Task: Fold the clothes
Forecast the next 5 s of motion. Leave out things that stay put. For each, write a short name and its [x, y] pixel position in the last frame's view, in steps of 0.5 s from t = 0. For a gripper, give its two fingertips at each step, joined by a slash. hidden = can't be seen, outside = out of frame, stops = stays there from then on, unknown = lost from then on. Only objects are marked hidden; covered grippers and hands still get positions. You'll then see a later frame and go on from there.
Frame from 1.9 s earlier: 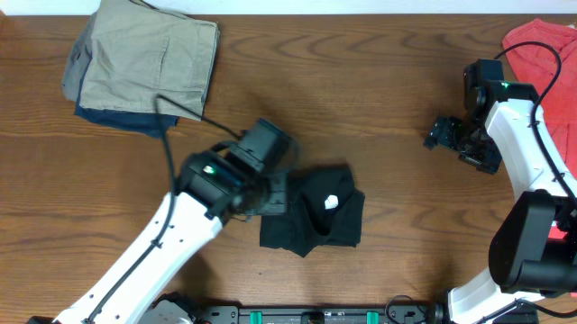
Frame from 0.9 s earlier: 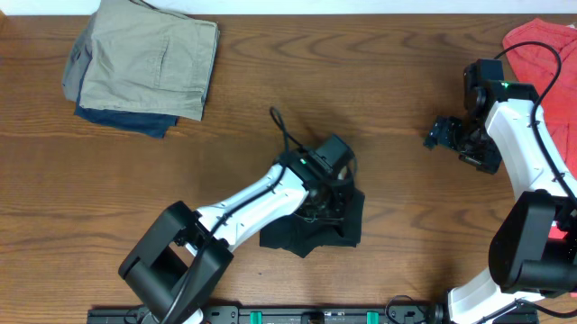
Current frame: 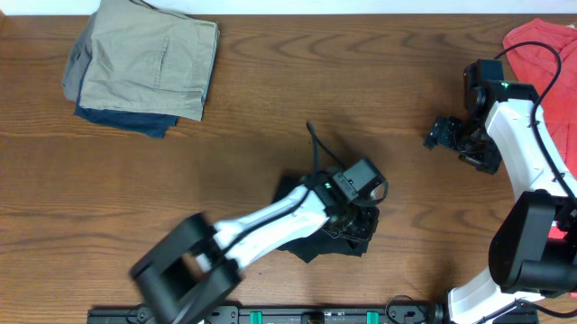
robot's left gripper: [367, 233]/[368, 233] [322, 179]/[323, 179] [334, 186]/[336, 186] [366, 200]/[367, 200] [330, 208]/[331, 209] [309, 210]/[311, 210] [354, 250]/[355, 250] [359, 263]/[361, 263] [308, 222]/[309, 222] [334, 242]/[335, 243] [352, 274]/[353, 274]

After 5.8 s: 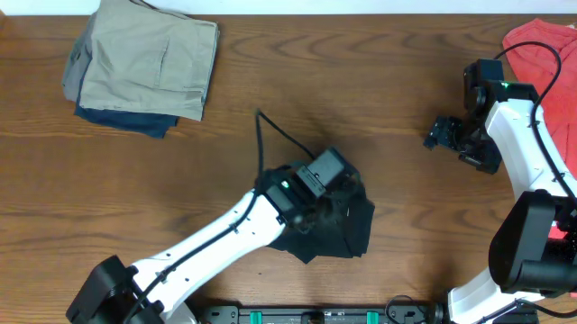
folded black garment: [322, 219] [326, 219] [329, 219] [330, 219] [330, 219] [330, 219] [330, 219] [332, 219] [335, 220] [339, 221] [341, 221]
robot's left gripper: [333, 214]/[334, 214] [336, 210]/[337, 210] [357, 221]/[358, 221] [321, 189]/[353, 194] [235, 166]/[276, 161] [261, 179]/[294, 176] [277, 189]/[305, 186] [284, 207]/[311, 206] [290, 213]/[314, 210] [301, 216]/[324, 216] [308, 216]/[310, 216]

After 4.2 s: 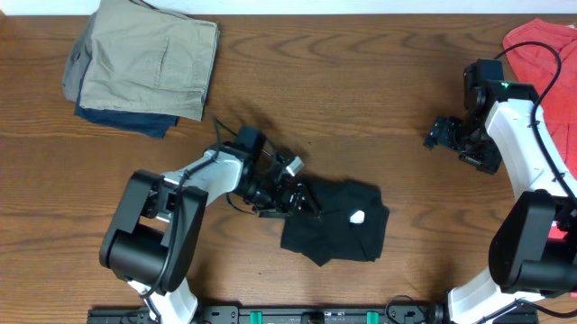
folded black garment: [335, 221] [342, 221] [339, 219] [313, 185] [270, 135] [246, 102] [227, 78] [214, 71] [206, 64] [189, 57] [170, 56]
robot's left gripper: [295, 217]/[319, 216] [302, 216]/[319, 216] [306, 215]/[308, 215] [282, 181]/[283, 181] [235, 126]/[238, 126] [220, 94]/[222, 94] [215, 76]/[217, 76] [201, 68]/[203, 67] [194, 60]/[196, 60] [180, 57]/[182, 56] [147, 61]/[149, 60]

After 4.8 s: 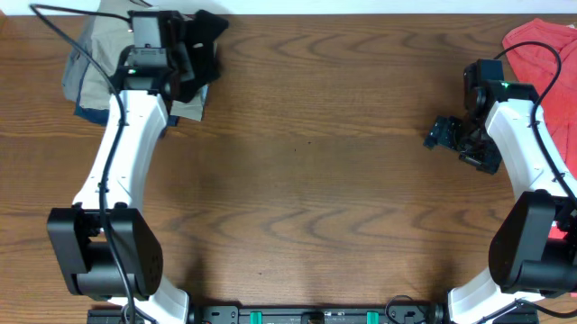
folded black garment: [175, 57] [163, 56] [155, 57] [150, 58] [148, 59] stops
robot's left gripper: [157, 60]/[160, 59] [139, 57]/[141, 56] [119, 71]/[130, 66] [83, 80]/[106, 66] [96, 72]/[98, 71] [122, 91]/[123, 91] [112, 77]/[113, 77] [103, 112]/[141, 82] [139, 184]/[182, 158] [167, 246]/[210, 223] [167, 233]/[210, 212]

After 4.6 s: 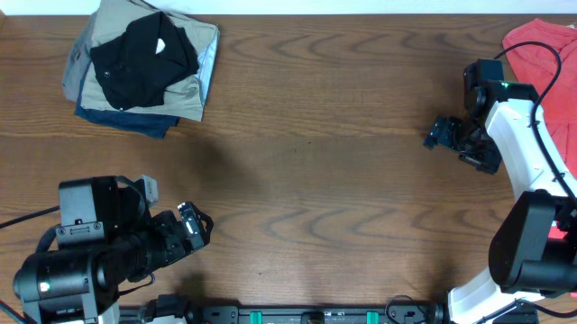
robot's left gripper: [167, 246]/[210, 223] [172, 218]/[214, 201] [190, 189]/[229, 190] [170, 187]/[211, 184] [153, 187]/[196, 179] stops
robot's right gripper: [435, 148]/[477, 167] [435, 148]/[477, 167] [435, 147]/[477, 167] [435, 147]/[477, 166] [435, 147]/[477, 167] [435, 147]/[477, 166] [435, 147]/[477, 166] [435, 147]/[477, 167] [433, 129]/[479, 149] [435, 117]/[484, 136] [408, 175]/[447, 180]

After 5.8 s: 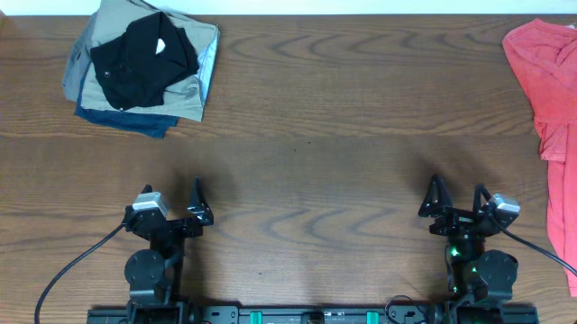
robot's right gripper: [437, 175]/[477, 185] [441, 176]/[483, 186] [442, 176]/[484, 186] [441, 177]/[491, 184] stops

